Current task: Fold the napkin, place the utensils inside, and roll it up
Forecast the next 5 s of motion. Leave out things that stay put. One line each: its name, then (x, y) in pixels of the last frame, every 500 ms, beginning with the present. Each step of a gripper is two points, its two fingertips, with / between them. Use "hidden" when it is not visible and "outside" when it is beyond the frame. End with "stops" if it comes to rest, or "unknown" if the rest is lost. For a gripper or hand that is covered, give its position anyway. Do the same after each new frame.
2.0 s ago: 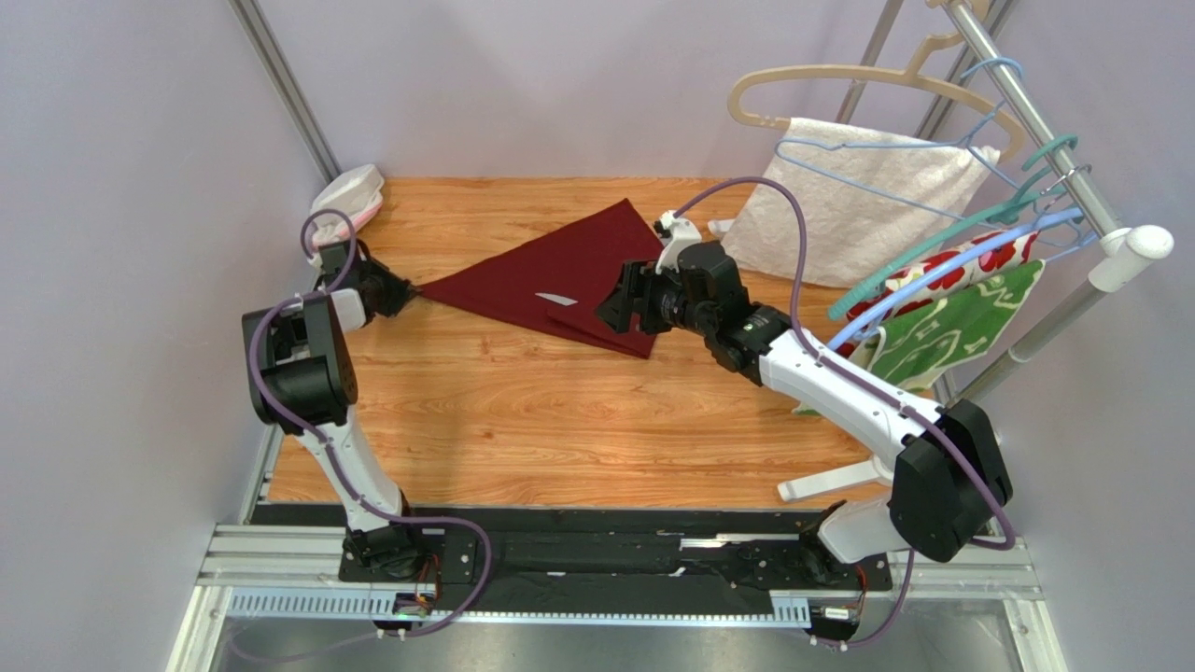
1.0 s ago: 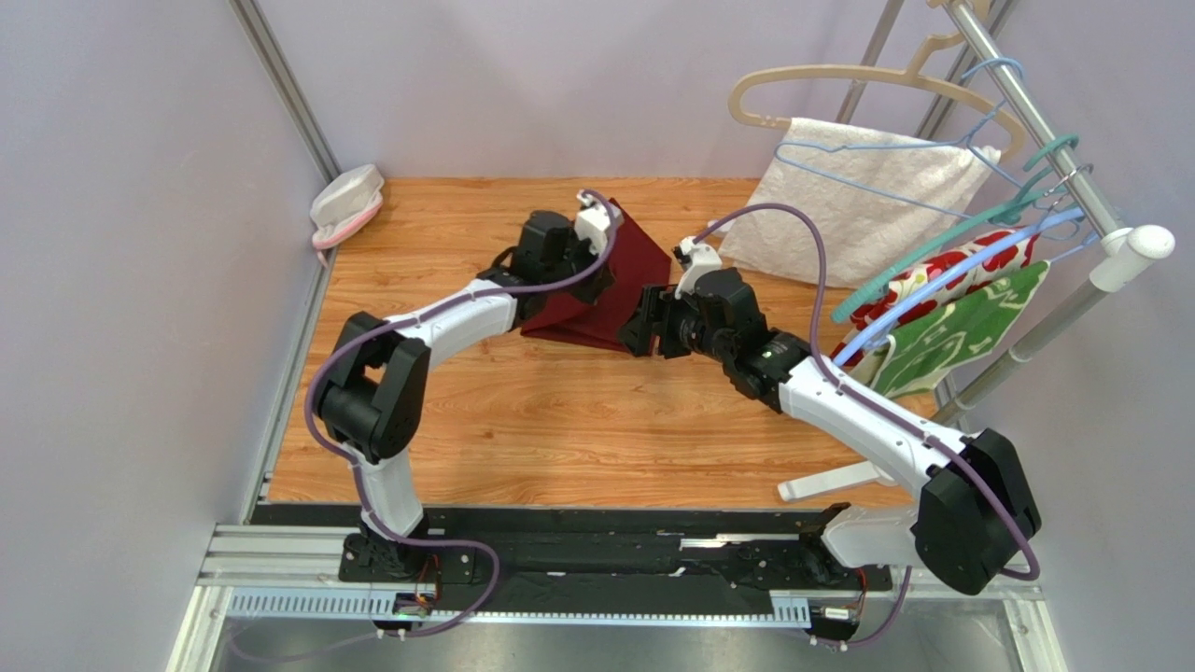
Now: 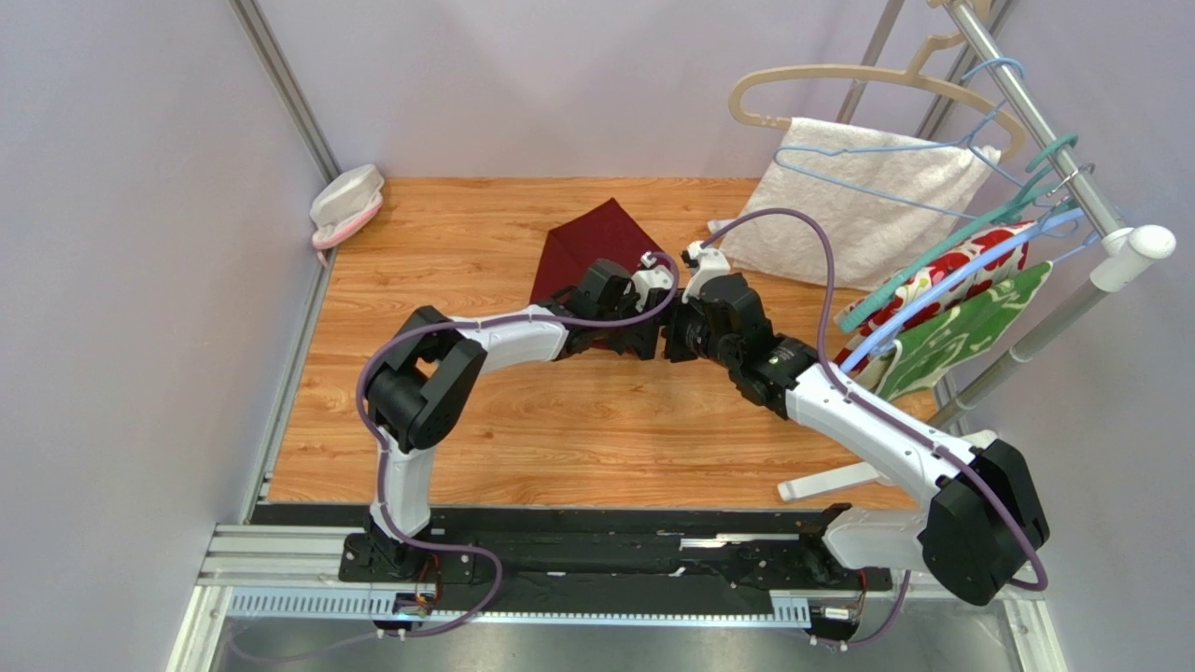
dark red napkin: (603, 284) (605, 284) (605, 284) (605, 284) (604, 284) (603, 284) (603, 285) (605, 301) (608, 341) (607, 355) (608, 355)
left gripper: (654, 355)/(648, 357) (655, 356)/(648, 358) (662, 359)/(646, 368) (620, 340)/(603, 360) (556, 311)/(537, 331) (531, 310)/(511, 327) (527, 312)/(506, 331) (521, 328)/(499, 348) (520, 362)/(494, 384) (531, 374)/(507, 394) (538, 380)/(525, 394)
right gripper: (654, 345)/(670, 360) (654, 345)/(670, 360) (665, 343)/(684, 360) (665, 332)/(684, 352) (650, 334)/(670, 348) (647, 337)/(665, 347) (650, 339)/(663, 348) (648, 360)/(655, 365) (642, 410)/(650, 415) (642, 427)/(650, 433) (638, 426)/(648, 434)

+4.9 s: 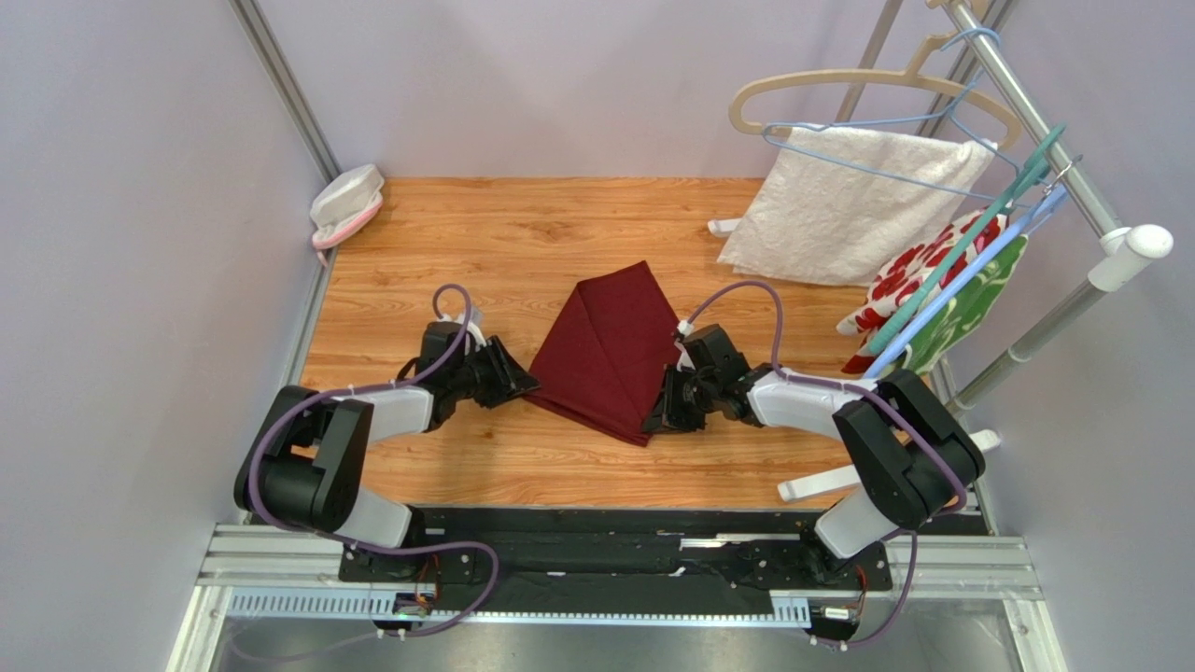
left gripper: (538, 381)/(523, 396) (539, 379)/(534, 388) (537, 379)/(533, 386) (536, 379)/(532, 386) (536, 377)/(532, 385) (527, 357)/(502, 377) (526, 367)/(501, 386) (525, 378)/(502, 395) (549, 388)/(527, 408) (565, 399)/(542, 414) (571, 391)/(550, 406)
right gripper: (642, 427)/(650, 433) (625, 421)/(644, 436) (569, 433)/(609, 463) (556, 445)/(591, 470) (551, 450)/(581, 472) (560, 437)/(577, 449) (576, 424)/(588, 432) (593, 411)/(600, 415) stops

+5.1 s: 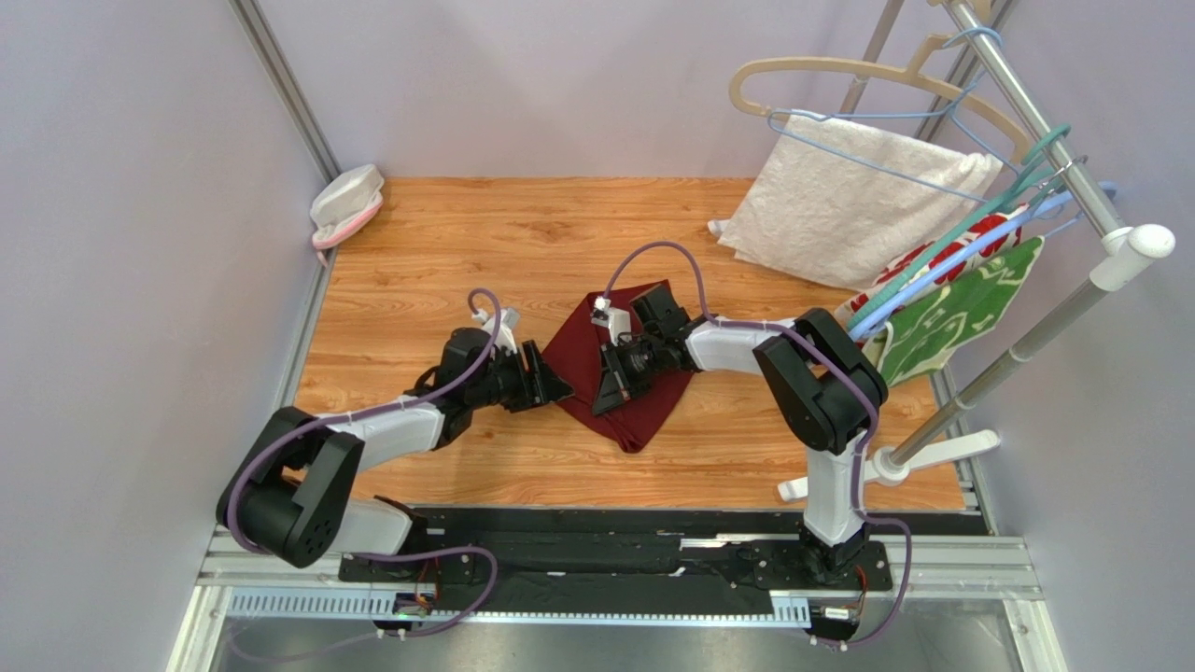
left gripper: (573, 388)/(553, 403) (578, 386)/(557, 399) (582, 385)/(562, 398) (584, 380)/(567, 392) stops
right gripper: (594, 411)/(601, 414) (594, 411)/(601, 414) (594, 411)/(601, 414) (599, 403)/(618, 413) (599, 406)/(628, 433) (596, 414)/(630, 456) (616, 414)/(644, 447) (631, 426)/(651, 438) (601, 397)/(626, 414) (588, 392)/(612, 414) (592, 386)/(612, 402)

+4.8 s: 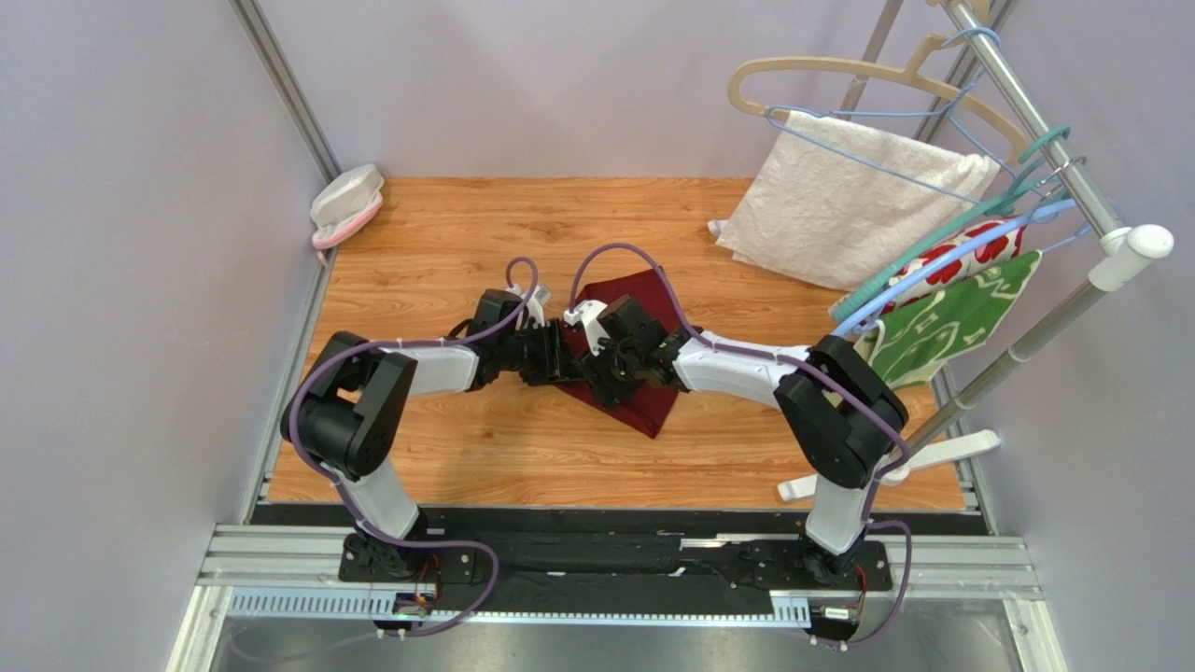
left gripper: (584, 373)/(570, 385) (583, 368)/(562, 381) (544, 362)/(528, 376) (537, 362)/(522, 375) (541, 355)/(527, 368) (542, 351)/(529, 363) (544, 347)/(533, 357) stops
right gripper: (586, 386)/(611, 407) (601, 385)/(614, 394) (603, 385)/(614, 392) (603, 385)/(614, 392) (602, 385)/(613, 391) (599, 384)/(611, 390) (595, 384)/(611, 394) (581, 380)/(606, 405) (561, 383)/(597, 414) (571, 382)/(597, 402) (585, 383)/(597, 391)

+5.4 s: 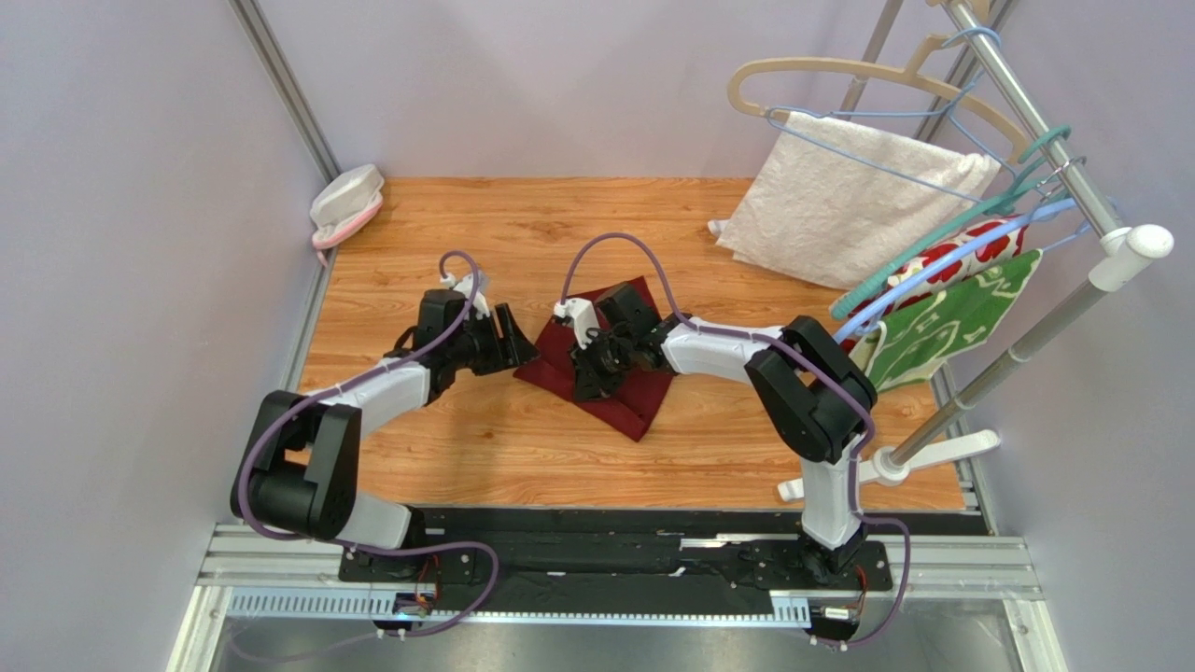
left gripper: (536, 349)/(517, 368) (537, 365)/(518, 379) (534, 375)/(526, 383) (535, 376)/(531, 382) (537, 375)/(533, 381) (538, 375)/(534, 381) (538, 375)/(534, 381) (534, 364)/(523, 373) (528, 349)/(506, 363) (525, 368)/(505, 382) (528, 365)/(513, 376)
right gripper: (577, 394)/(586, 399) (573, 406)/(581, 411) (573, 407)/(588, 414) (576, 387)/(602, 409) (577, 407)/(616, 440) (574, 425)/(620, 462) (575, 425)/(620, 462) (590, 426)/(622, 451) (608, 430)/(620, 439) (599, 437)/(608, 442) (597, 435)/(607, 441)

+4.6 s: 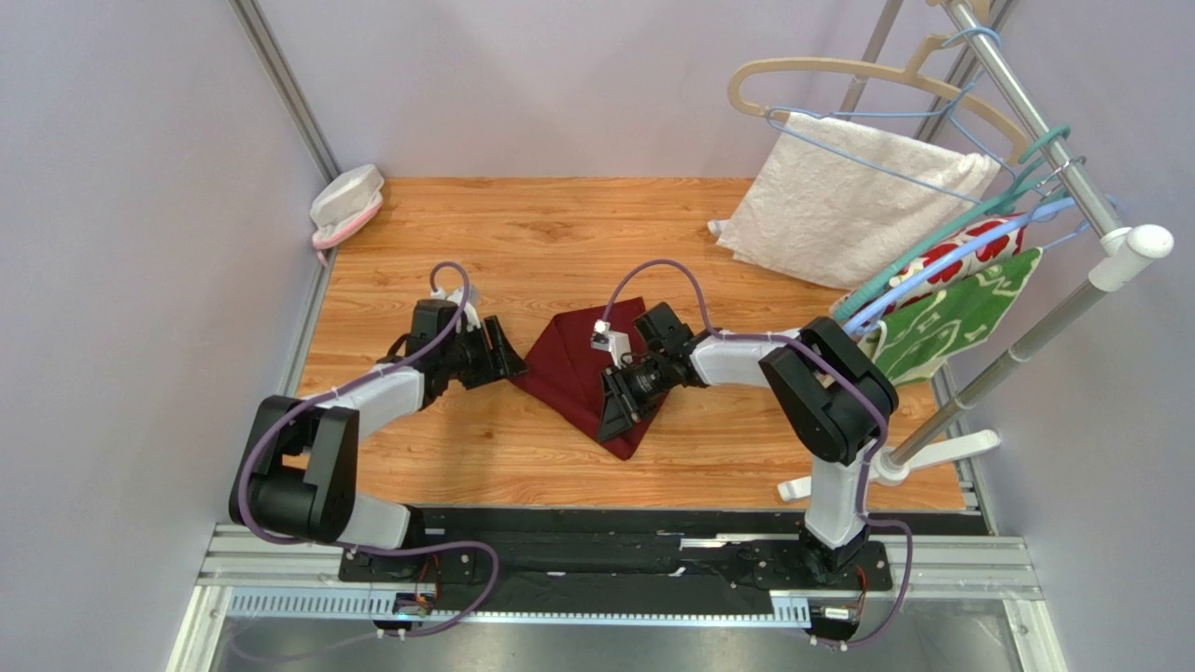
right gripper: (597, 437)/(607, 441) (597, 435)/(607, 441) (600, 428)/(616, 431) (602, 426)/(621, 427) (602, 426)/(621, 427) (596, 411)/(616, 418) (562, 409)/(599, 435) (545, 416)/(591, 448) (565, 415)/(593, 435) (572, 421)/(583, 428) (568, 423)/(578, 429)

